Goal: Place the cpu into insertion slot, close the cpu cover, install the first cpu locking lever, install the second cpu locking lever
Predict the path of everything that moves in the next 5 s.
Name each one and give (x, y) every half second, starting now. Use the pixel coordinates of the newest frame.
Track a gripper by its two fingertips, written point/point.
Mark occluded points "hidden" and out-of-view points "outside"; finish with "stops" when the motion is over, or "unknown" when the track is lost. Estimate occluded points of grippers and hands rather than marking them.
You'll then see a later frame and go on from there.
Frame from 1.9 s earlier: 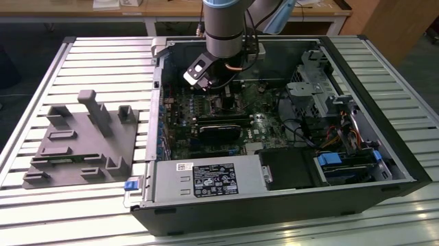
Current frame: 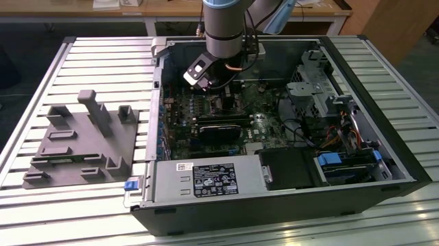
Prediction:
gripper: (227, 116)/(224, 102) (227, 115)/(224, 101) (227, 113)/(224, 99) (227, 113)/(224, 99) (227, 112)/(225, 101) (226, 109)/(225, 104) stops

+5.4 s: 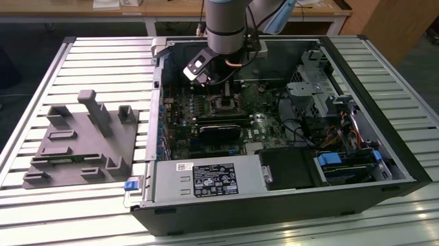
gripper: (226, 108)/(226, 107) (226, 108)/(226, 108) (226, 108)/(226, 108) (226, 108)/(226, 108) (226, 108)/(226, 108) (227, 107)/(226, 106) (227, 104)/(227, 104) (227, 100)/(227, 100) (228, 96)/(228, 96) stops

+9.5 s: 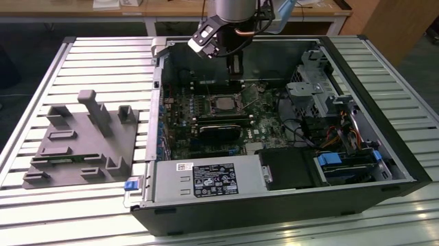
gripper: (233, 90)/(233, 90) (235, 90)/(235, 90) (237, 90)/(237, 90) (239, 90)/(238, 90) (240, 90)/(240, 90) (242, 90)/(242, 90) (244, 90)/(244, 89) (247, 89)/(247, 89) (250, 89)/(250, 89) (253, 89)/(253, 89) (256, 89)/(256, 89)

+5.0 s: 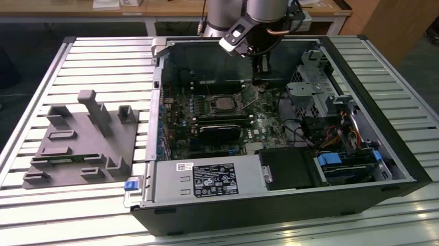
gripper: (256, 89)/(256, 89) (259, 89)/(258, 89) (262, 89)/(262, 88) (264, 88)/(264, 88) (264, 88)/(264, 88) (264, 89)/(264, 89) (264, 90)/(264, 90) (264, 92)/(264, 91) (264, 93)/(264, 93) (263, 96)/(263, 95) (262, 97)/(262, 96)

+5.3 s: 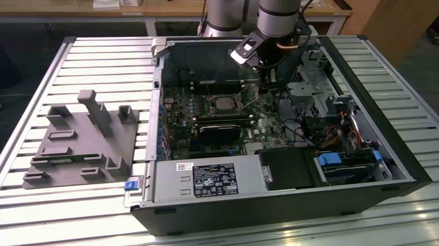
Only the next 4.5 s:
metal CPU socket cover: (249, 96) (249, 95) (248, 95) (246, 95) (245, 94) (243, 94) (241, 94) (239, 94) (234, 97) (225, 103)
gripper: (262, 97)/(262, 97) (262, 97)/(262, 97) (260, 97)/(260, 97) (258, 97)/(258, 97) (255, 97)/(255, 97) (252, 97)/(252, 97) (250, 98)/(250, 97) (247, 98)/(247, 98) (244, 98)/(244, 98) (242, 98)/(242, 98)

